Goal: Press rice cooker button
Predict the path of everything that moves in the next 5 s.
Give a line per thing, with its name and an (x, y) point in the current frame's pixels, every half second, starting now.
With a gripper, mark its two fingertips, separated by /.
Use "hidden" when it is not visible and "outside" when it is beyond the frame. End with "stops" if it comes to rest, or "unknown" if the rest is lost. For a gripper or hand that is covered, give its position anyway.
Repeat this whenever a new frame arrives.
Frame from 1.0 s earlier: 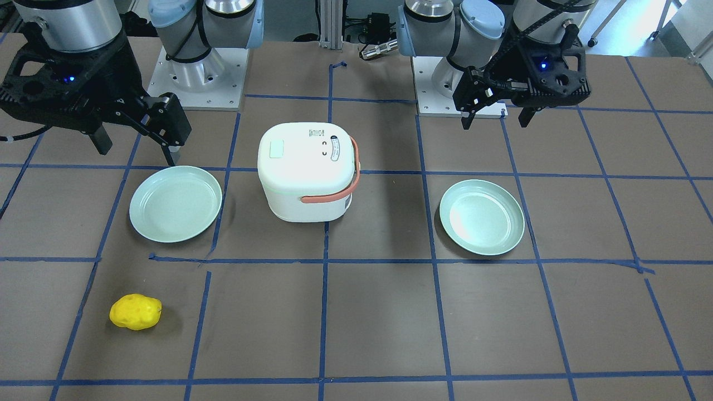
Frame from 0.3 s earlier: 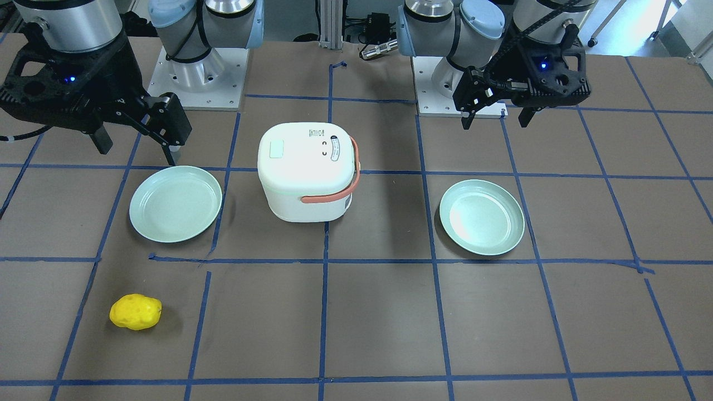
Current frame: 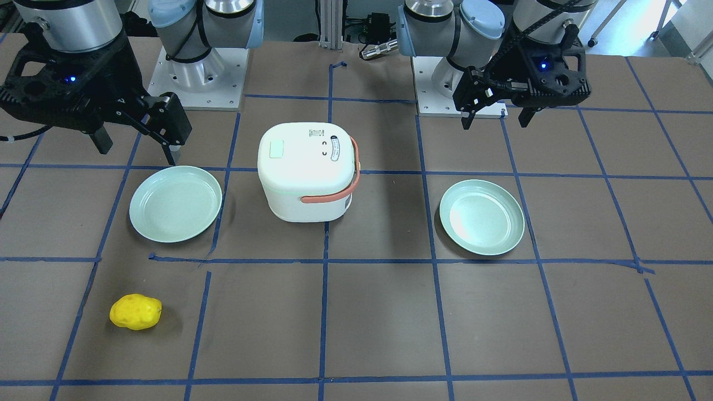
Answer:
robot's right gripper: (172, 161)/(109, 150) (180, 158)/(118, 148) (221, 148)/(200, 146) (265, 139)/(263, 139) (274, 148)/(273, 148) (277, 152)/(277, 152) (278, 152)/(277, 152) (278, 154)/(270, 152) (241, 156)/(196, 147) (160, 153)/(98, 141) (152, 152)/(89, 140)

